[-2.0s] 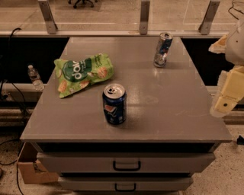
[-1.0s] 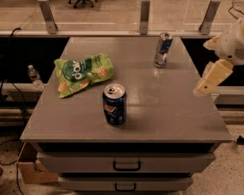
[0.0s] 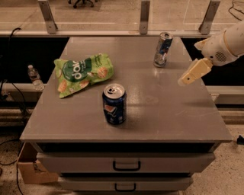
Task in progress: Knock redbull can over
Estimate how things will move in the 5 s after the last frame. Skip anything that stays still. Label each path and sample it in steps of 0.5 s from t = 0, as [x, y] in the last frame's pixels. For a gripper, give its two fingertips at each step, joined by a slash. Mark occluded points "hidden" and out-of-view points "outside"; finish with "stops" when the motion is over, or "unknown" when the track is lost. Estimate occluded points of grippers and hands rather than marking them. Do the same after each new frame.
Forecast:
slim blue and silver Red Bull can: [163, 50] [163, 50] [163, 50] [163, 50] [163, 50] [163, 50] [163, 50] [163, 49] [163, 47] [162, 45] [160, 46]
robot gripper: [181, 83]/[195, 45] [176, 74]/[191, 43] [170, 66]/[188, 41] [166, 63]/[179, 41] [161, 62]/[175, 40] [158, 62]/[172, 42] [155, 61]/[169, 43] [156, 58]/[162, 49] [157, 55]/[161, 50] [159, 55]/[161, 49] [160, 57]/[162, 51]

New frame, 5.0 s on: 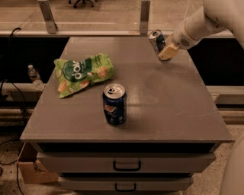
slim blue and silver Red Bull can: [160, 46] [160, 54] [158, 60] [156, 64] [155, 67] [154, 70] [153, 71] [156, 76] [157, 78] stops
robot gripper: [160, 57]/[162, 51] [163, 63]/[164, 56] [164, 68]/[163, 60] [163, 71]/[161, 63] [162, 73]/[159, 64] [162, 74]/[158, 65] [161, 75]/[157, 66] [168, 82]/[151, 54] [171, 84]/[150, 50] [177, 82]/[157, 45] [184, 80]/[165, 40]

